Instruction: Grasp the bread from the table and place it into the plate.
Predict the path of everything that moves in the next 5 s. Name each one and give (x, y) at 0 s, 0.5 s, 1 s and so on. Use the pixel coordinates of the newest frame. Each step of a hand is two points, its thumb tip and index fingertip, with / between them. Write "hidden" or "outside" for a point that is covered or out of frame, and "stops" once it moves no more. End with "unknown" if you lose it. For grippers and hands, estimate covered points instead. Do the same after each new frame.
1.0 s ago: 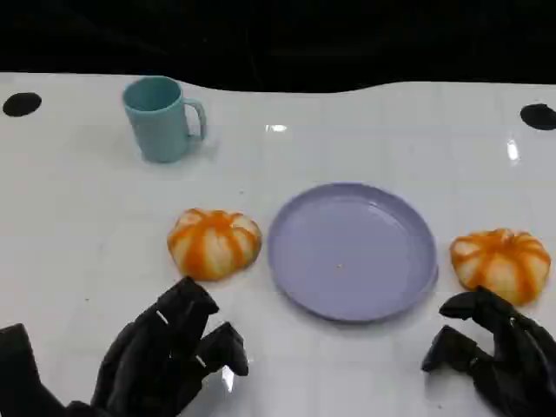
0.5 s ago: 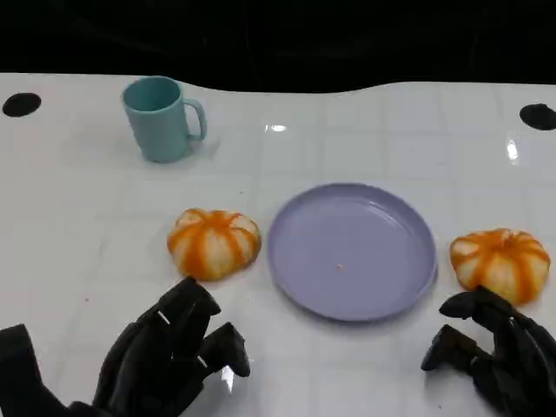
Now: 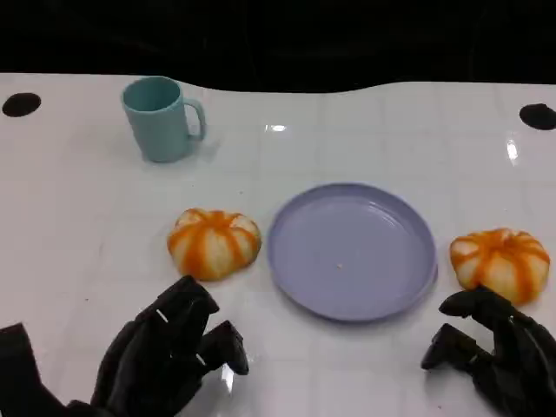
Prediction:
orange striped bread bun: (215, 244) (215, 244) (215, 244) (215, 244) (215, 244) (218, 242) (222, 233) (234, 210) (266, 174) (300, 171) (336, 192)
left black robot hand: (244, 372)/(217, 308) (258, 292)/(258, 228) (236, 275)/(245, 177) (233, 273)/(245, 182) (224, 270)/(238, 198) (219, 268)/(233, 212) (221, 262)/(235, 210) (234, 244)/(245, 191) (267, 210)/(274, 151) (297, 206)/(309, 149) (326, 221)/(347, 171)

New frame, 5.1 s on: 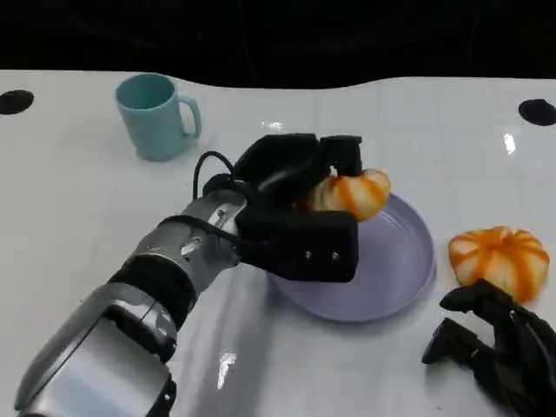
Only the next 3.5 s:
orange striped bread bun: (343, 196) (348, 214) (336, 261) (334, 256) stops
left black robot hand: (332, 224)/(354, 175) (334, 235)/(363, 190) (338, 222)/(360, 157) (326, 207)/(346, 133) (289, 221)/(307, 152) (266, 289)/(238, 224) (253, 320)/(225, 254) (240, 351)/(213, 284)

